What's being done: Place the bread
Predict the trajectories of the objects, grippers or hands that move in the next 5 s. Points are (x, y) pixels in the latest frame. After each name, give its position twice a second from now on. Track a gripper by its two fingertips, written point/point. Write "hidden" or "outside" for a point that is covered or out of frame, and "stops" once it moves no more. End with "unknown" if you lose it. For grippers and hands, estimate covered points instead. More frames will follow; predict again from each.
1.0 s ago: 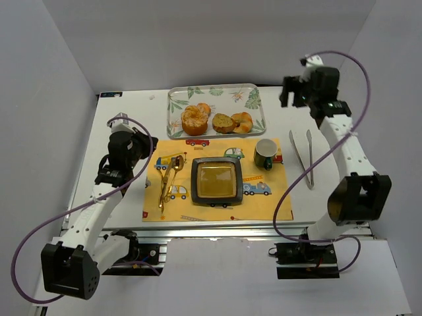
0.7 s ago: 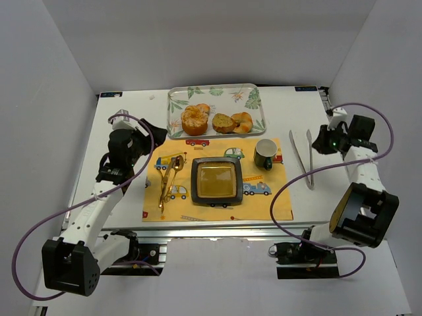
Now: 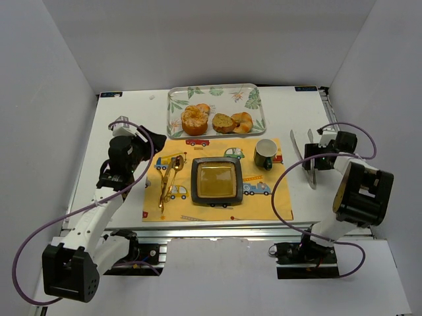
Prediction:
metal tongs: (305, 159) (306, 158) (307, 158) (306, 156) (306, 142) (277, 109) (258, 107) (253, 109) (246, 118) (245, 122) (247, 123)
robot's right gripper: (304, 165)/(322, 164) (302, 159)/(317, 158) (301, 161)/(316, 158) (303, 162)/(315, 160) (306, 161)/(308, 161) (277, 108)/(281, 104) (258, 115)/(262, 111) (251, 116)/(257, 112) (247, 123)/(253, 120) (245, 128)/(251, 125) (246, 128)/(249, 127)

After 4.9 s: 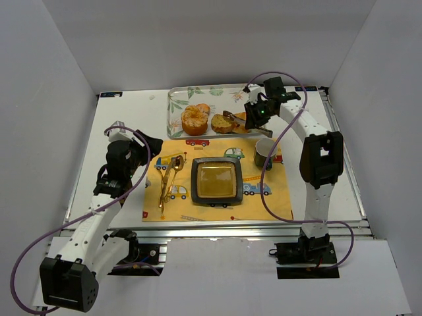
metal tongs: (247, 123) (248, 121) (249, 167) (245, 156) (231, 124) (225, 118) (223, 121) (229, 134) (239, 150) (248, 166) (251, 161)
bread slice: (222, 123) (215, 119) (215, 173) (219, 182) stops
large round orange bread: (194, 120) (194, 120) (194, 120) (194, 120) (194, 120) (194, 120) (194, 120) (198, 134) (204, 152) (209, 170) (212, 173)
robot's right gripper: (246, 128)/(249, 126) (245, 119)/(247, 118) (250, 169)/(251, 166) (247, 165)/(250, 158) (230, 127)/(234, 126) (223, 120)/(230, 121) (221, 125)/(228, 126) (219, 127)/(222, 129) (230, 121)/(232, 122) (249, 169)/(250, 168) (251, 168)/(255, 164)

